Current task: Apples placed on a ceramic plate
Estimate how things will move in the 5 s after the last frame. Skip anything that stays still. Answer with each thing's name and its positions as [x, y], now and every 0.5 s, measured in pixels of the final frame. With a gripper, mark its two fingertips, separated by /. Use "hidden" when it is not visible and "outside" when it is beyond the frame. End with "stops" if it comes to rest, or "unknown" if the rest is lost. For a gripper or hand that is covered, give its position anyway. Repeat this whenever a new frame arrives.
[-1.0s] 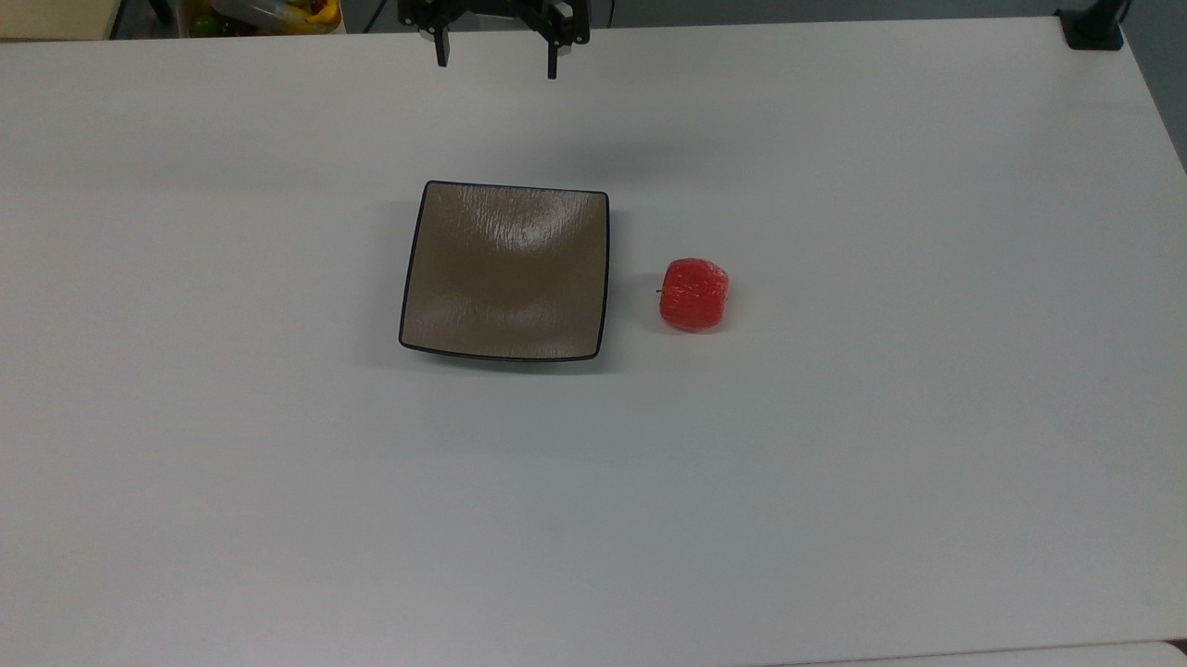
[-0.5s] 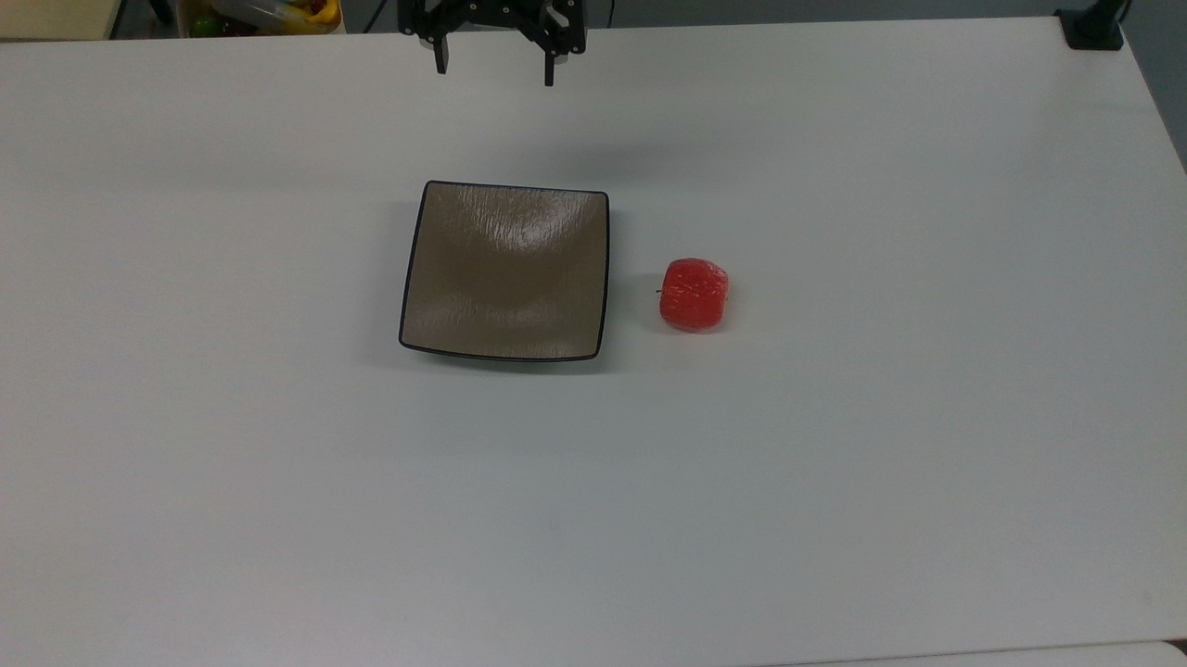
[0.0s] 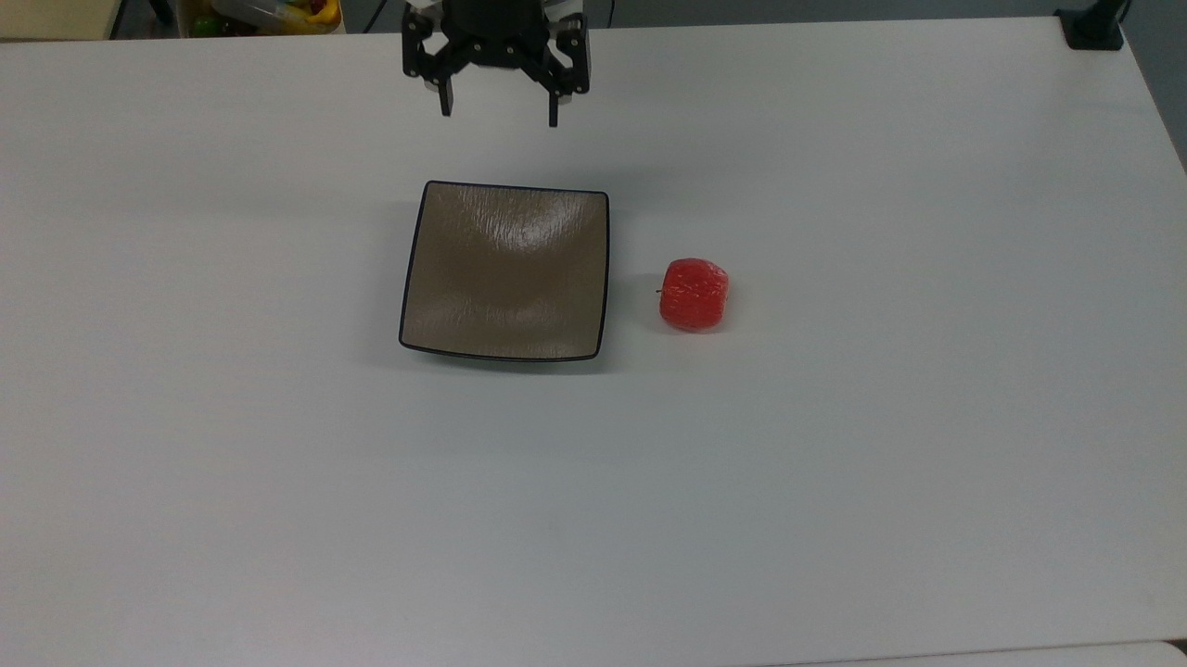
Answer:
red apple: [694, 295] [694, 295] [694, 295] [694, 295] [694, 295] [692, 302] [693, 305] [657, 301] [590, 278] [529, 266] [509, 270]
gripper: [453, 110]/[548, 119] [548, 191]/[638, 177] [591, 258]/[639, 210] [642, 310]/[675, 257] [675, 309]/[700, 255] [672, 320]/[687, 280] [673, 322]/[687, 285] [633, 313]/[654, 279] [554, 281]/[584, 249] [480, 266]/[515, 234] [470, 267]/[521, 221]

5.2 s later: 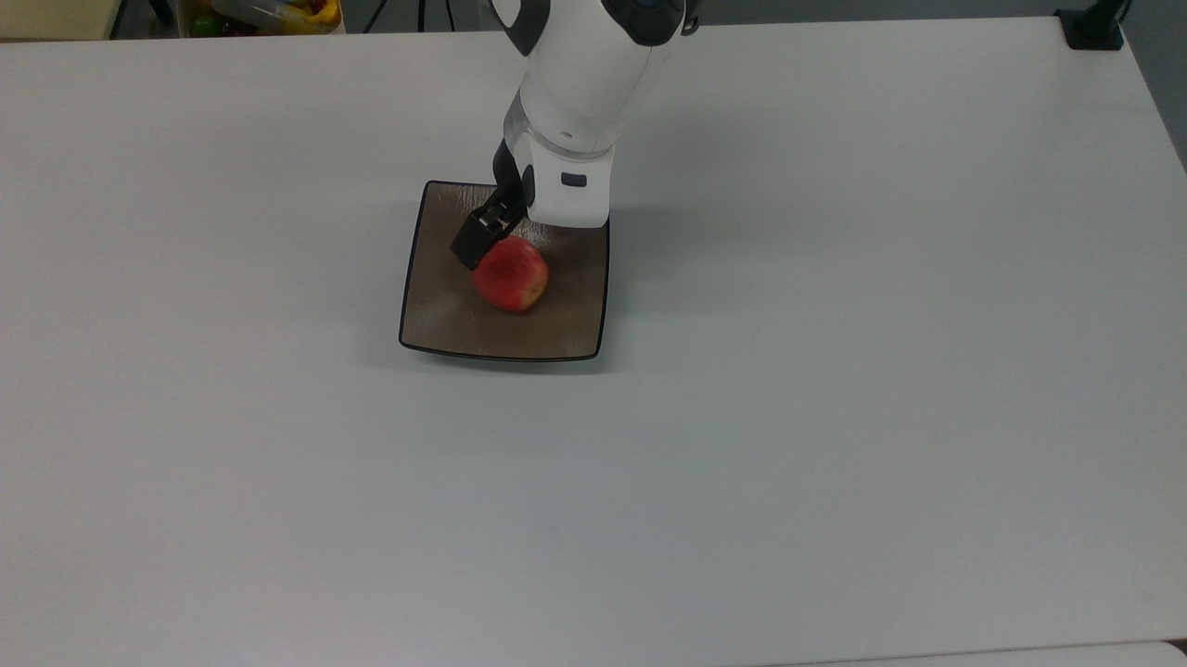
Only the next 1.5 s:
gripper: [469, 264]/[521, 220] [468, 212]/[543, 187] [454, 105]/[551, 113] [461, 108]/[553, 121]

